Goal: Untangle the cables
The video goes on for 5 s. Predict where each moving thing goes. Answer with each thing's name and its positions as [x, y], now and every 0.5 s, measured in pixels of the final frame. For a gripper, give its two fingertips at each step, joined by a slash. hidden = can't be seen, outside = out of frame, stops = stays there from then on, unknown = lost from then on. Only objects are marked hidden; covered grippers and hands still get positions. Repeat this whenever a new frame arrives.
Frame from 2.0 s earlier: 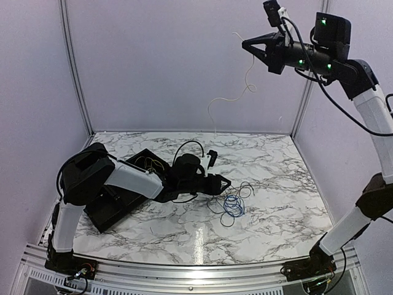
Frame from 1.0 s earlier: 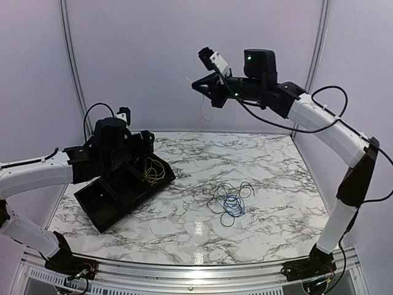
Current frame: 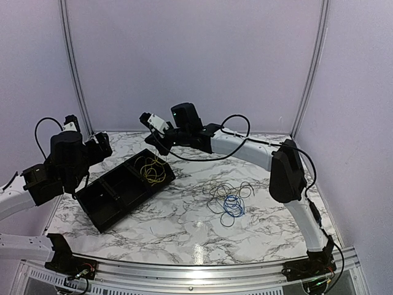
yellow cable: [152, 164] [150, 160] [149, 170] stops
robot's left gripper: [83, 147]/[107, 136] [86, 148]/[109, 137] [92, 161]/[111, 148] [101, 166]/[121, 155] [94, 160]/[115, 149] [107, 153]/[130, 151] [148, 144]/[171, 144] [168, 163]/[190, 158] [162, 160]/[185, 156] [162, 165]/[183, 163] [161, 165]/[183, 162]
robot's right gripper: [147, 141]/[147, 141] [141, 133]/[141, 133] [142, 161]/[142, 161] [143, 159]/[143, 159] [143, 167]/[145, 162] [160, 145]/[166, 136] [224, 155]/[229, 145] [226, 174]/[230, 169] [212, 181]/[216, 177] [208, 186]/[213, 182] [211, 185]/[216, 182]

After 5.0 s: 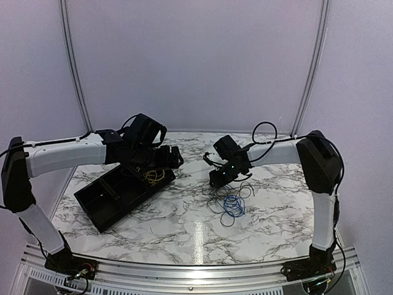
yellow cable: [222, 194] [220, 184] [217, 153] [223, 129] [240, 83] [253, 79] [248, 98] [222, 109] [189, 129] [160, 147] [152, 165]
black cable: [232, 191] [228, 185] [214, 168] [216, 172] [216, 179] [212, 186] [209, 187] stops
black cable: [222, 205] [219, 202] [211, 194] [210, 194] [209, 196] [208, 197] [201, 201] stops
robot's left gripper: [161, 165]/[183, 162] [166, 164]/[187, 164] [189, 145]/[209, 151] [226, 152]/[235, 156] [227, 180]/[228, 180] [218, 176]/[228, 178] [199, 184]/[209, 190] [158, 162]/[176, 167] [111, 154]/[133, 154] [79, 159]/[102, 151] [85, 170]/[108, 163]
robot's right gripper: [211, 185]/[216, 182] [209, 176]/[209, 176] [213, 114]/[213, 114] [214, 102]/[214, 102] [255, 8]/[255, 8] [242, 39]/[242, 39] [238, 62]/[238, 62] [205, 86]/[205, 86] [172, 98]/[172, 98] [141, 116]/[142, 116] [135, 149]/[135, 149]

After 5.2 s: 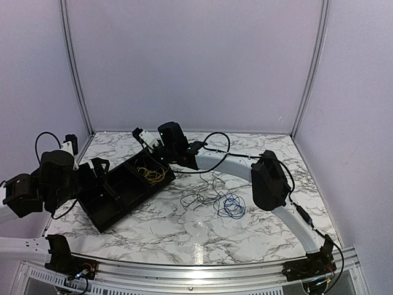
black cable: [209, 187] [209, 187] [209, 187] [209, 187] [209, 187] [209, 187] [209, 187] [209, 187] [209, 182] [212, 165] [223, 112]
robot's left gripper: [85, 170]/[108, 163] [84, 170]/[106, 162] [82, 171]/[104, 162] [84, 170]/[107, 162] [82, 171]/[104, 160] [108, 150]/[127, 147] [173, 166]/[187, 170] [191, 185]/[204, 188] [190, 185]/[204, 187] [199, 177]/[211, 178] [213, 194]/[217, 194]
robot's right gripper: [138, 157]/[138, 157] [137, 162]/[137, 162] [134, 162]/[135, 162] [140, 165]/[140, 165] [143, 165]/[147, 162] [149, 140]/[158, 133] [217, 163]/[222, 157] [225, 179]/[229, 171] [223, 179]/[223, 178] [216, 144]/[216, 144] [221, 68]/[221, 68]

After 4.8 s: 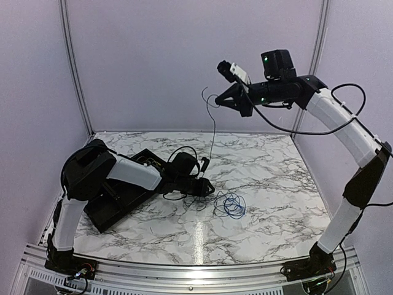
black cable: [211, 132] [238, 84] [210, 98] [210, 109] [210, 119] [208, 127] [201, 128] [173, 136] [142, 149] [121, 171] [116, 180]
robot's left gripper: [208, 190]/[214, 191] [214, 195]/[218, 196] [205, 177]/[214, 178] [192, 148]/[204, 151] [209, 131]/[220, 134] [211, 138]/[211, 138] [203, 130]/[203, 130] [168, 122]/[168, 122] [128, 134]/[128, 134] [108, 155]/[108, 155] [102, 157]/[102, 157]
robot's right gripper: [216, 102]/[216, 102] [229, 34]/[229, 34] [226, 61]/[226, 61] [223, 83]/[223, 83] [213, 87]/[213, 87] [210, 90]/[210, 90] [210, 97]/[210, 97] [198, 134]/[198, 134] [176, 152]/[176, 152] [143, 172]/[143, 171] [133, 191]/[136, 186]

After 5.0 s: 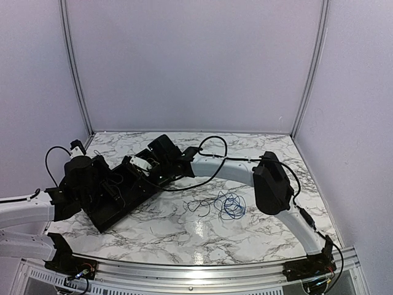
robot's left gripper: [102, 157]/[102, 157] [113, 155]/[113, 155] [121, 156]/[121, 156] [121, 164]/[121, 164] [120, 176]/[120, 176] [123, 179]/[128, 177] [115, 165]/[123, 161] [106, 157]/[119, 155] [107, 162]/[116, 163] [114, 165]/[115, 165] [118, 173]/[119, 173]
robot's right gripper: [133, 191]/[136, 186] [159, 160]/[163, 151] [179, 163]/[182, 153] [201, 170]/[203, 157] [205, 172]/[208, 159] [207, 172]/[210, 158] [210, 170]/[212, 156] [210, 170]/[213, 156] [210, 170]/[213, 157] [210, 171]/[213, 157] [209, 174]/[212, 160]

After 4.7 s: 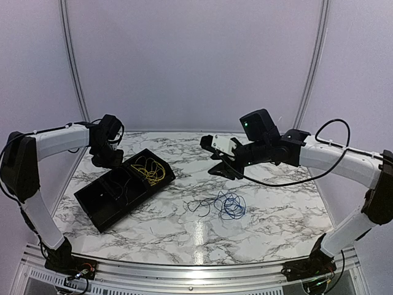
black cable: [200, 205] [200, 205] [200, 205] [200, 205] [198, 200] [191, 181] [190, 172] [192, 177] stops
robot's left gripper: [114, 167]/[115, 167] [122, 176]/[123, 176] [124, 165]/[128, 166] [125, 155]/[135, 156] [130, 158]/[142, 158] [158, 157]/[171, 160] [180, 163]/[188, 165] [167, 153]/[180, 156] [176, 160]/[185, 165] [175, 165]/[186, 170] [173, 170]/[184, 178]
robot's right gripper: [210, 172]/[213, 158] [208, 175]/[211, 161] [209, 179]/[211, 165] [204, 205]/[202, 191] [199, 198]/[199, 198] [192, 157]/[192, 157] [193, 154]/[193, 154] [197, 155]/[197, 155] [197, 156]/[197, 156] [198, 159]/[198, 159] [199, 154]/[199, 154]

